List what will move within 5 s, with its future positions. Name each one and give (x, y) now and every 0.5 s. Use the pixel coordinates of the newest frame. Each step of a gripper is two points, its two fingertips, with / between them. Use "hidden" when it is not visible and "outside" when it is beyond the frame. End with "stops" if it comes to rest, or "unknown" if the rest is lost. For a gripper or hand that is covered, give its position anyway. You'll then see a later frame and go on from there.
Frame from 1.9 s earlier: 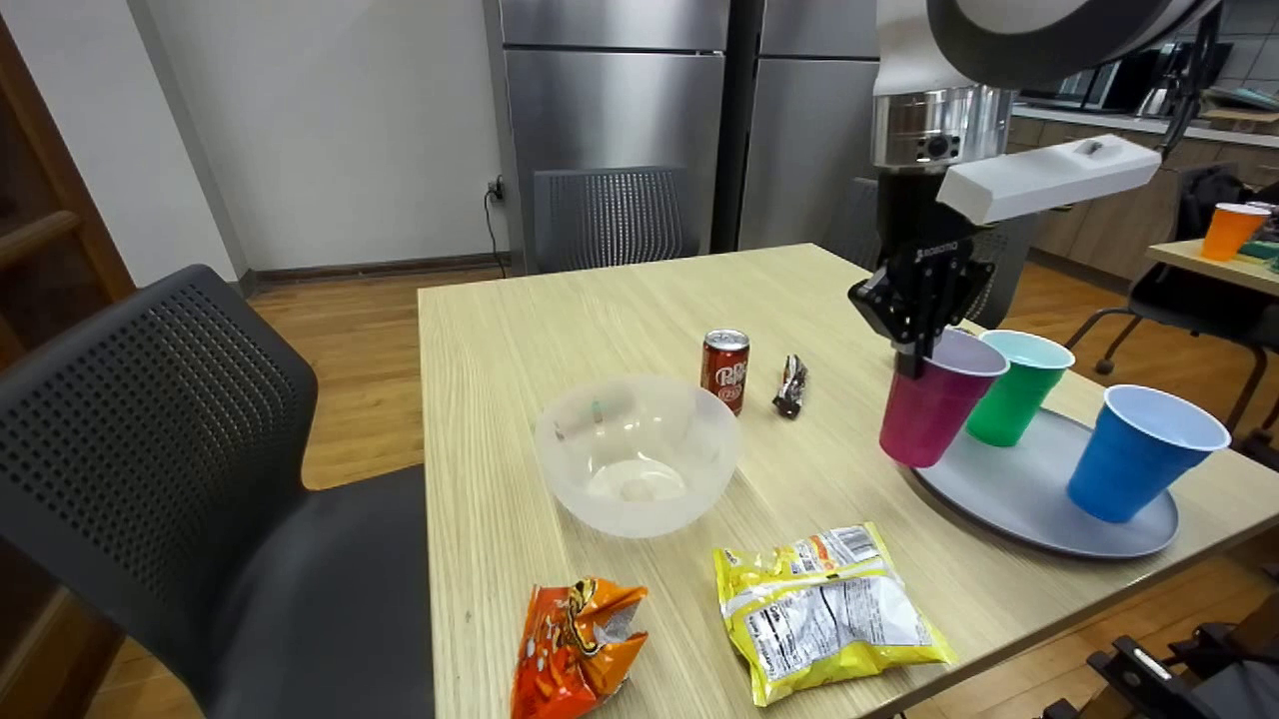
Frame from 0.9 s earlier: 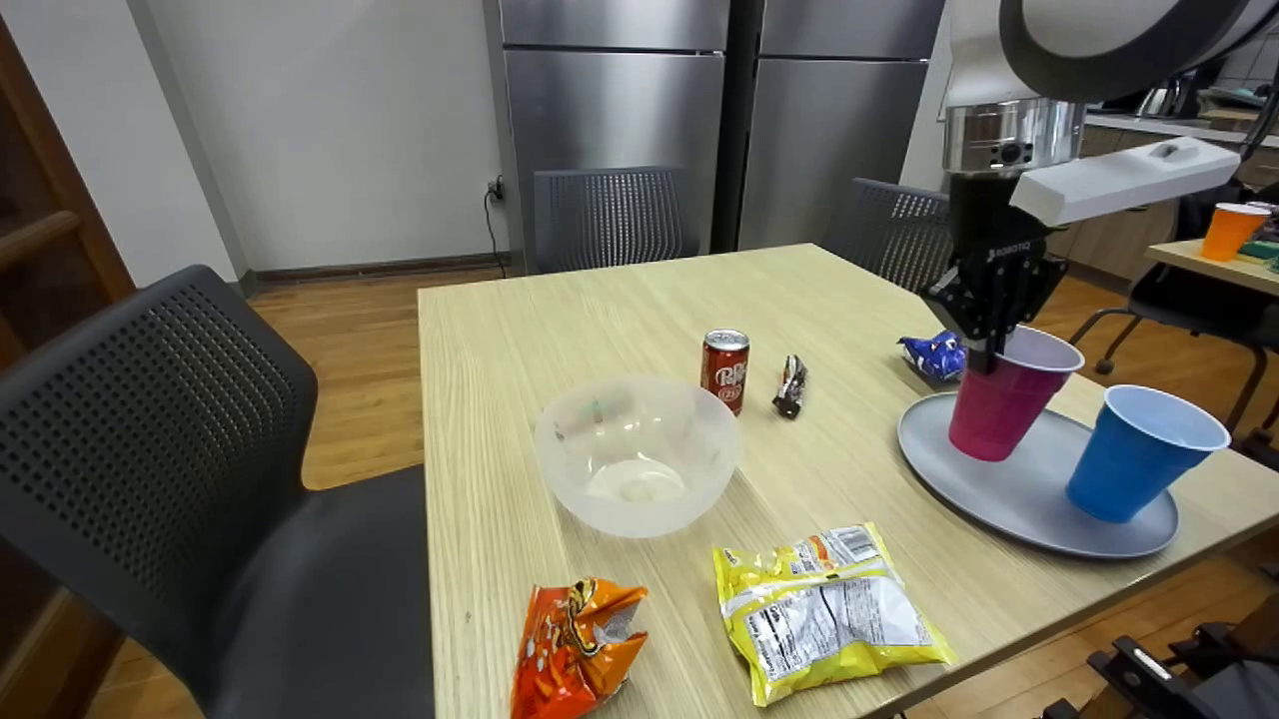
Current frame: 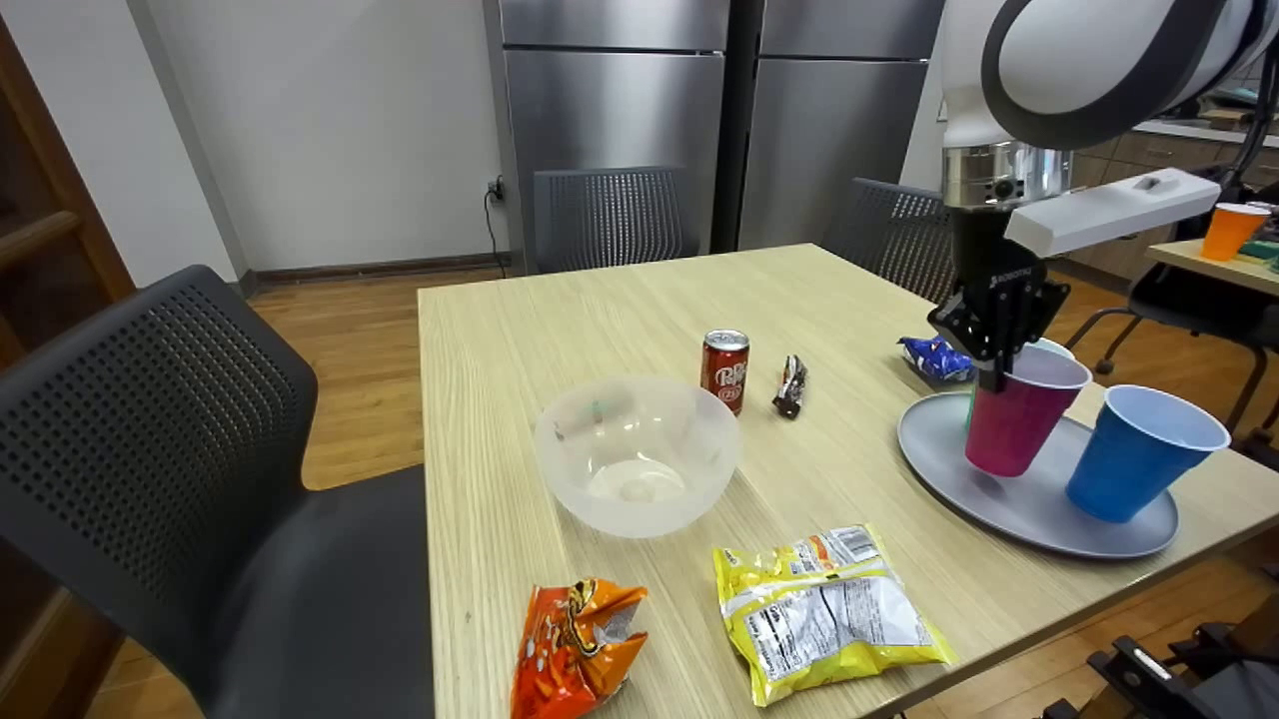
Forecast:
gripper: (996, 387)/(993, 389) (991, 396)/(987, 397) (993, 404)/(989, 405) (996, 408)/(985, 412) (1015, 395)/(964, 417) (1014, 364)/(948, 394) (1004, 316)/(937, 343) (1003, 281)/(931, 300) (1018, 255)/(939, 261) (1024, 255)/(942, 252) (1026, 274)/(944, 264)

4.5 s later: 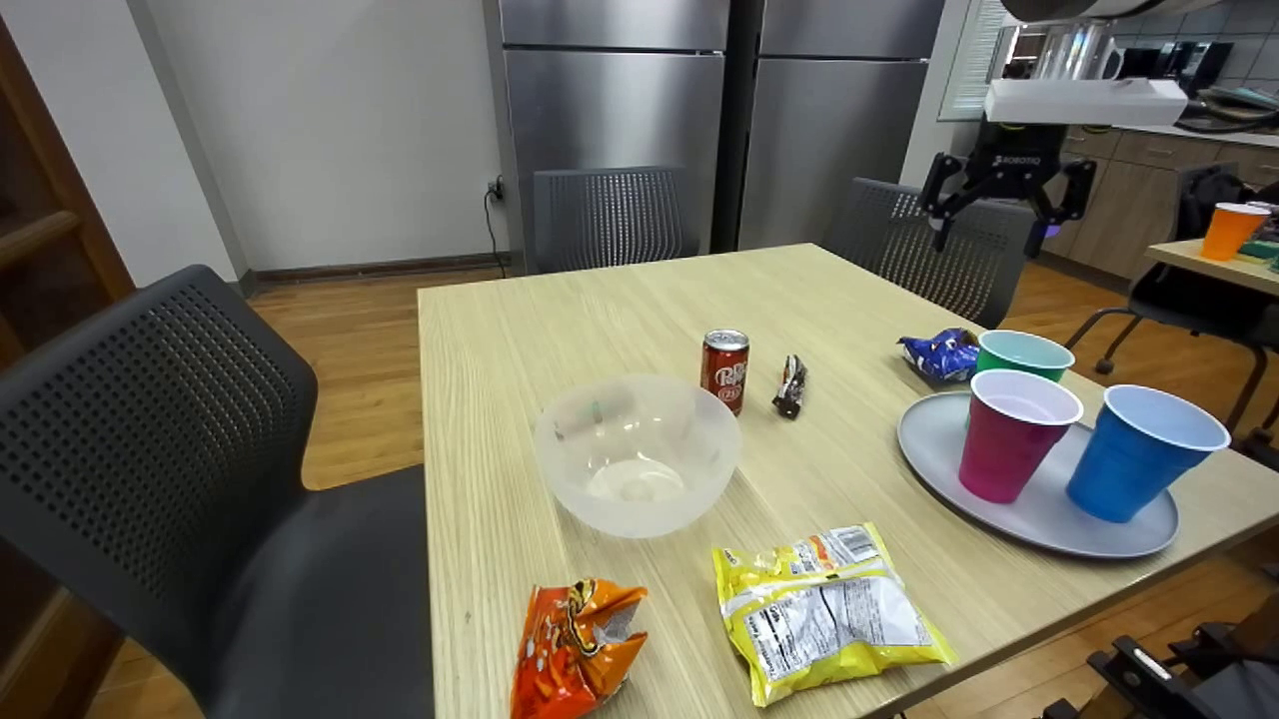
blue snack bag: (945, 355) (945, 355) (945, 355) (945, 355) (945, 355) (945, 355) (945, 355) (942, 354) (934, 325) (924, 289) (892, 259)
gripper: (1024, 256)/(942, 252) (1026, 275)/(945, 265) (1019, 291)/(943, 278) (1005, 312)/(935, 300) (995, 334)/(927, 321) (982, 348)/(918, 335) (969, 350)/(925, 340) (951, 346)/(944, 345) (947, 334)/(947, 333) (933, 281)/(932, 281) (898, 239)/(898, 239)

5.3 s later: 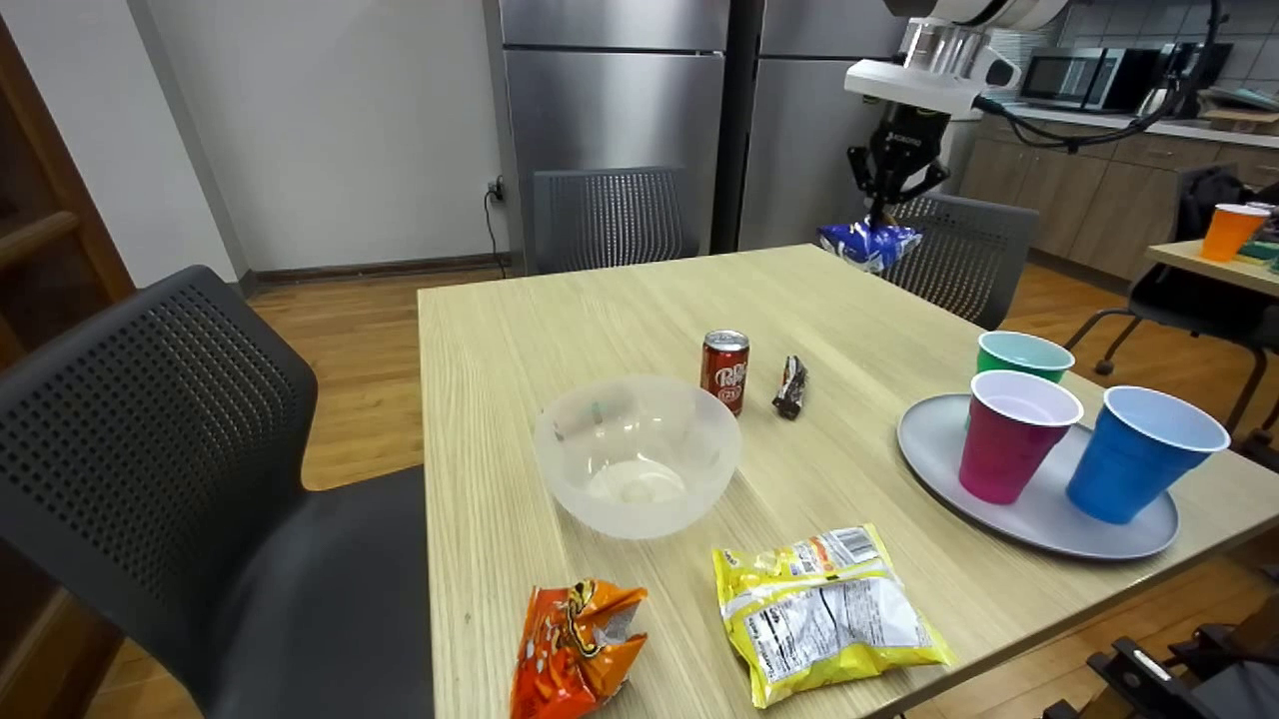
blue snack bag: (869, 244) (816, 245) (769, 265) (727, 298) (697, 358) (669, 414) (643, 441) (633, 452) stops
gripper: (871, 228)/(870, 228) (815, 226)/(815, 226) (772, 246)/(771, 246) (728, 277)/(727, 277) (693, 334)/(692, 334) (671, 398)/(670, 398) (637, 420)/(636, 420) (628, 436)/(627, 436) (636, 440)/(623, 442) (654, 417)/(589, 426) (677, 381)/(584, 391)

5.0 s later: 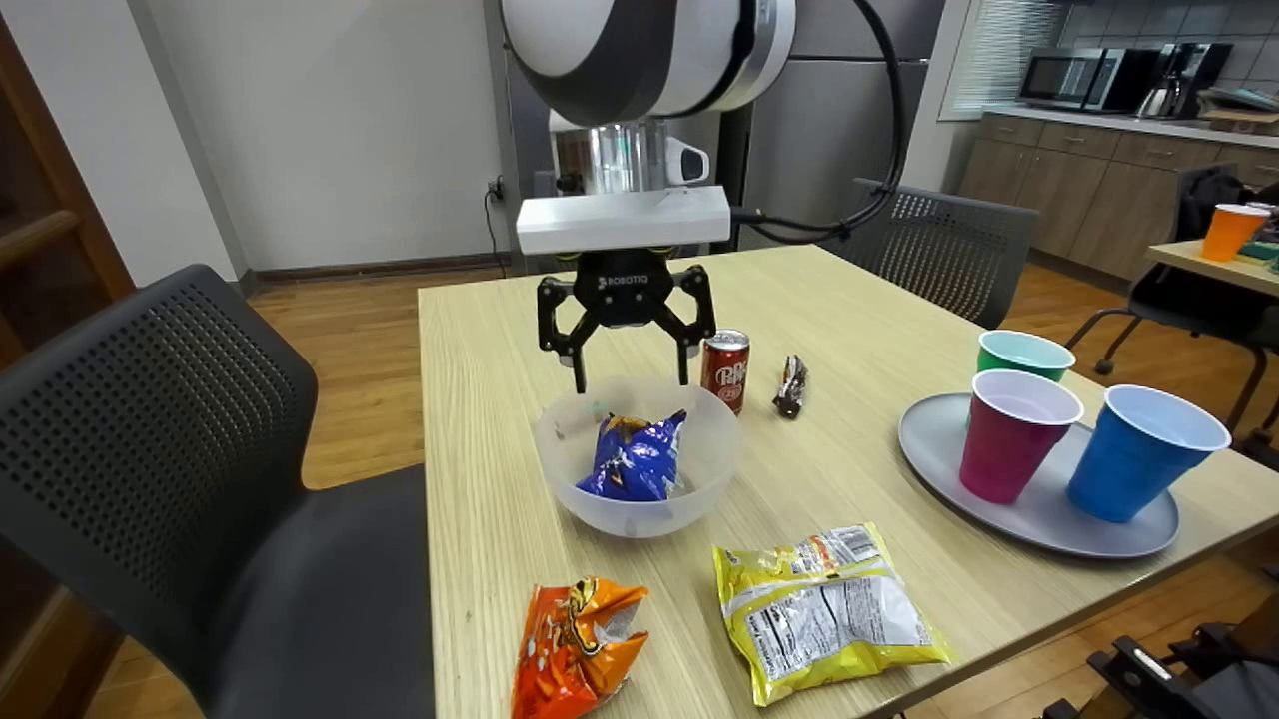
gripper: (677, 381)/(584, 391) (716, 376)/(617, 390) (780, 396)/(678, 422) (846, 431)/(741, 467) (883, 436)/(778, 473) (881, 442)/(775, 476) (879, 504)/(763, 526) (891, 556)/(770, 563) (897, 597)/(773, 582) (904, 614)/(784, 579) (903, 619)/(787, 575)

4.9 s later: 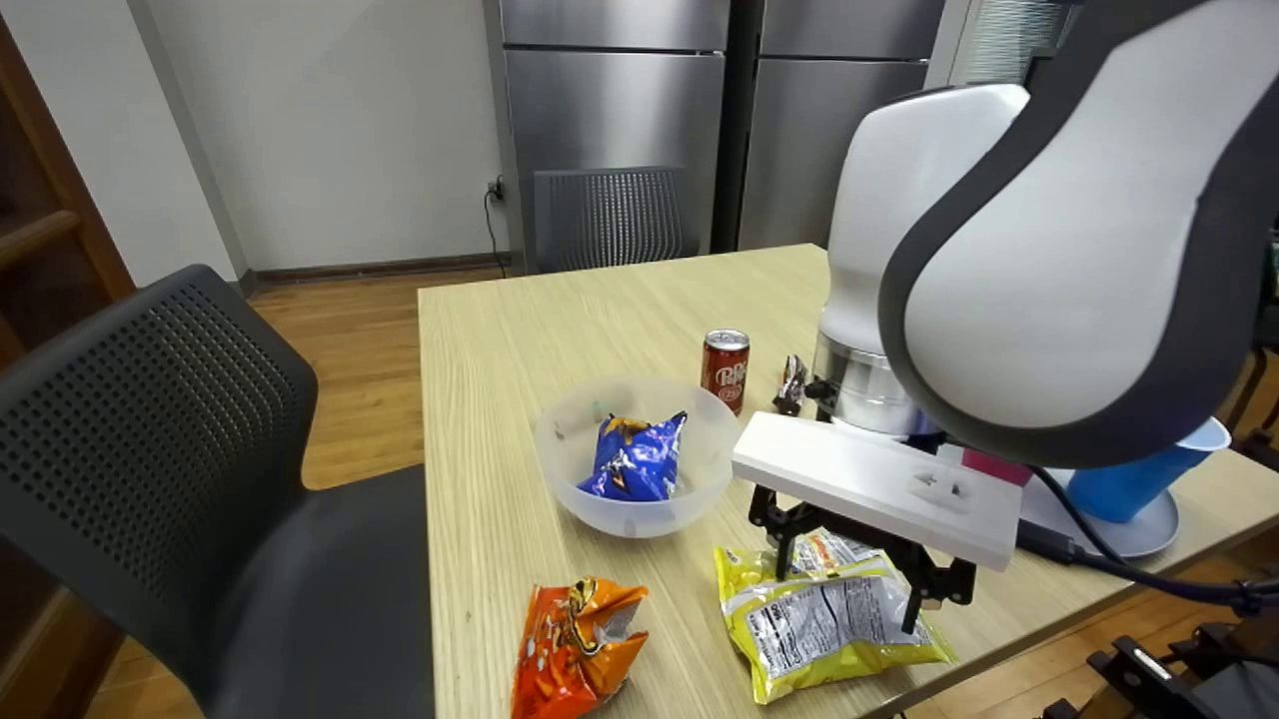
yellow snack bag: (825, 613) (829, 617) (839, 621) (839, 622) (837, 627) (838, 592) (836, 550) (812, 470) (765, 426) (704, 405) (661, 403)
gripper: (903, 618)/(787, 576) (889, 619)/(795, 581) (851, 610)/(824, 598) (838, 604)/(837, 604) (837, 609)/(835, 608) (849, 593)/(848, 592) (840, 522)/(839, 522) (812, 450)/(811, 450) (765, 403)/(763, 403) (702, 382)/(701, 382) (659, 383)/(658, 383)

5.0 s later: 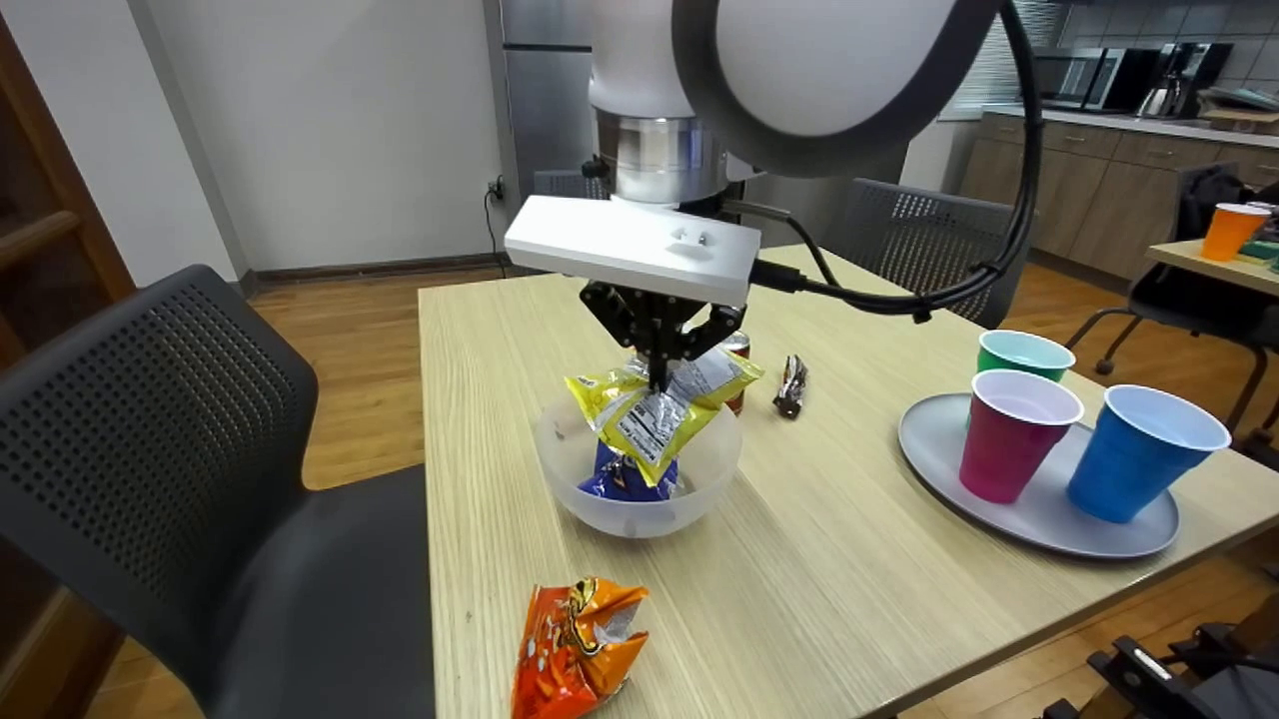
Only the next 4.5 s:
yellow snack bag: (661, 403) (624, 405) (615, 411) (608, 418) (602, 424) (596, 427) (580, 421) stops
gripper: (659, 383)/(658, 383) (620, 382)/(619, 382) (596, 390)/(595, 389) (598, 398)/(597, 398) (599, 412)/(598, 412) (612, 418)/(589, 416) (618, 410)/(545, 404) (633, 404)/(540, 397) (647, 435)/(546, 428) (644, 475)/(530, 473)

